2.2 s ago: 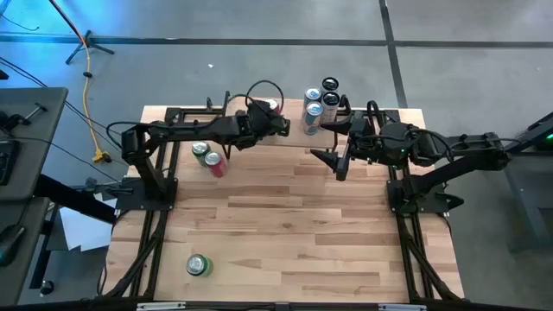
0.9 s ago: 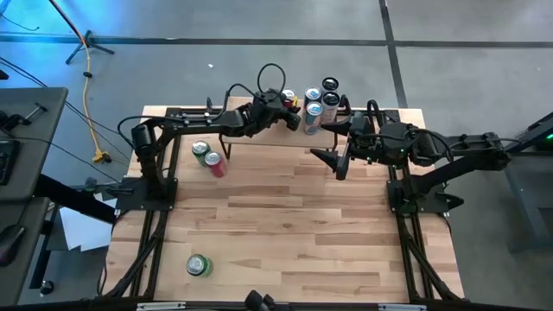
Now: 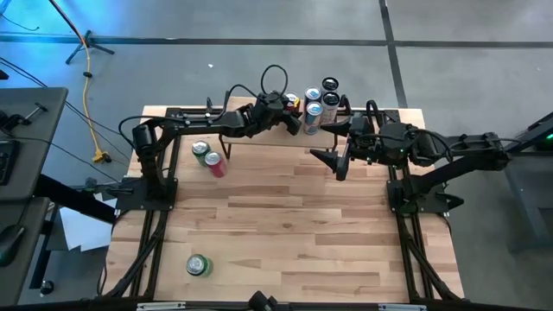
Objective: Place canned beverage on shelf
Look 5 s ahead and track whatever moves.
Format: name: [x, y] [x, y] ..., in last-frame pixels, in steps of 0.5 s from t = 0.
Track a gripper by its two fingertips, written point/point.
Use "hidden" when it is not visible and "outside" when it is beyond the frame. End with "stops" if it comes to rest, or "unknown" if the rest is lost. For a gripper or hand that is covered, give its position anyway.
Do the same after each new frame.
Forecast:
robot's left gripper: [287, 102]/[299, 111] [285, 99]/[297, 107] [287, 101]/[299, 110] [287, 99]/[301, 111] [279, 104]/[293, 117] [272, 121]/[284, 136] [278, 112]/[288, 124] [281, 117]/[281, 117] [280, 110]/[280, 110] [279, 110]/[279, 110] [254, 125]/[254, 125]

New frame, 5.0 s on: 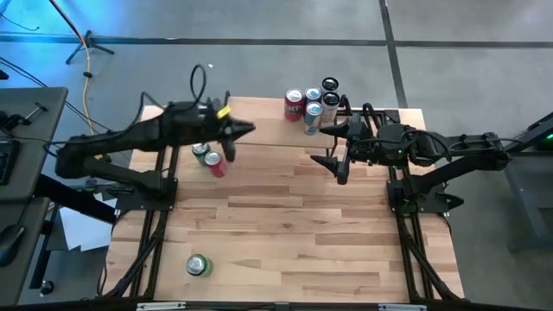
robot's left gripper: [254, 125]/[254, 125] [233, 149]/[233, 149] [217, 154]/[217, 154] [218, 152]/[218, 152] [223, 149]/[223, 151] [222, 145]/[224, 154] [216, 136]/[223, 149] [224, 140]/[232, 154] [206, 144]/[219, 163] [205, 145]/[218, 163] [205, 152]/[214, 172]
robot's right gripper: [311, 155]/[319, 131] [312, 162]/[317, 137] [311, 162]/[316, 137] [315, 157]/[316, 152] [321, 164]/[321, 164] stops

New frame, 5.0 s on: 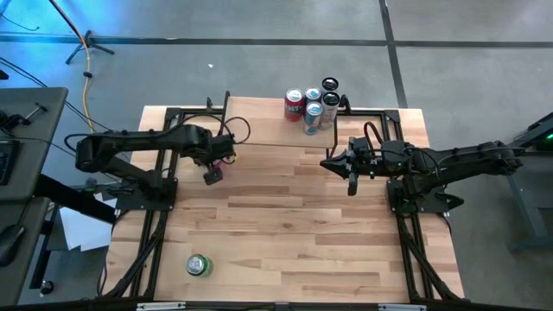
red soda can: [216, 164] [216, 164] [216, 164] [217, 165] [224, 150] [237, 127] [252, 120] [256, 119] [256, 120] [257, 124] [258, 124]
robot's left gripper: [205, 152]/[214, 172] [211, 147]/[217, 167] [213, 150]/[216, 171] [213, 156]/[215, 168] [209, 160]/[213, 171] [224, 118]/[230, 132] [247, 108]/[252, 121] stops
robot's right gripper: [320, 163]/[320, 163] [320, 162]/[320, 162] [320, 162]/[320, 162] [320, 162]/[320, 162] [320, 162]/[320, 162] [320, 162]/[320, 162] [320, 163]/[320, 163] [320, 163]/[320, 163] [317, 162]/[317, 162] [295, 154]/[295, 152] [272, 157]/[279, 140]

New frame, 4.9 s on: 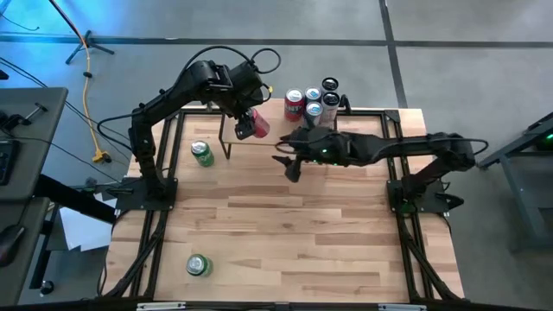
red soda can: [257, 124] [259, 126] [264, 134] [268, 137] [269, 136] [272, 136] [279, 144] [277, 150] [260, 136] [251, 127] [251, 125]
robot's left gripper: [247, 112]/[251, 124] [248, 115]/[253, 128] [255, 123]/[258, 136] [260, 126]/[263, 140] [263, 125]/[266, 140] [261, 122]/[265, 139] [246, 113]/[250, 131] [222, 99]/[224, 121] [216, 106]/[214, 130] [212, 121]/[211, 143] [211, 123]/[211, 145]
robot's right gripper: [274, 155]/[280, 139] [262, 149]/[273, 133] [261, 145]/[271, 128] [259, 150]/[267, 132] [259, 148]/[266, 133] [265, 147]/[272, 132] [277, 152]/[283, 137] [276, 171]/[282, 157] [251, 142]/[264, 131] [241, 129]/[256, 120] [244, 128]/[258, 121]

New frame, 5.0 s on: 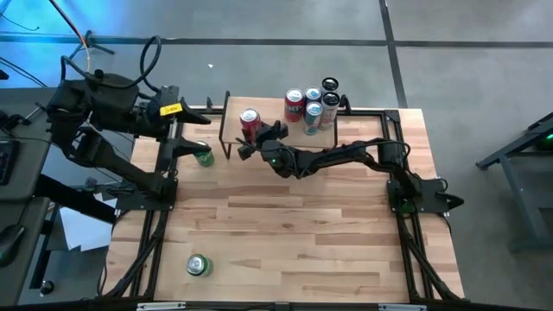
robot's left gripper: [211, 123]/[211, 145] [211, 123]/[211, 145] [211, 123]/[211, 145] [210, 115]/[212, 137] [209, 116]/[211, 138] [206, 105]/[211, 127] [205, 105]/[211, 126] [216, 109]/[222, 130] [218, 108]/[226, 129] [230, 100]/[243, 112] [241, 108]/[253, 118]
robot's right gripper: [244, 128]/[258, 121] [243, 130]/[261, 121] [243, 130]/[261, 121] [242, 133]/[260, 122] [246, 132]/[265, 121] [253, 142]/[270, 129] [284, 152]/[300, 138] [308, 166]/[315, 152] [329, 156]/[333, 141] [327, 158]/[330, 144] [325, 160]/[329, 146]

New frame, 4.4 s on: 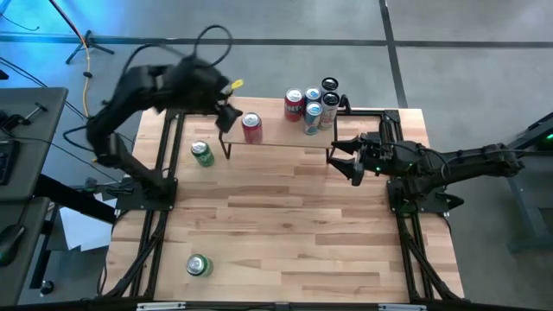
robot's left gripper: [228, 98]/[240, 111] [240, 107]/[252, 118] [243, 115]/[255, 125] [249, 113]/[261, 122] [247, 109]/[259, 119] [241, 106]/[253, 116] [239, 101]/[249, 114] [245, 113]/[247, 130] [247, 112]/[248, 129] [253, 115]/[253, 130] [254, 116]/[254, 129]

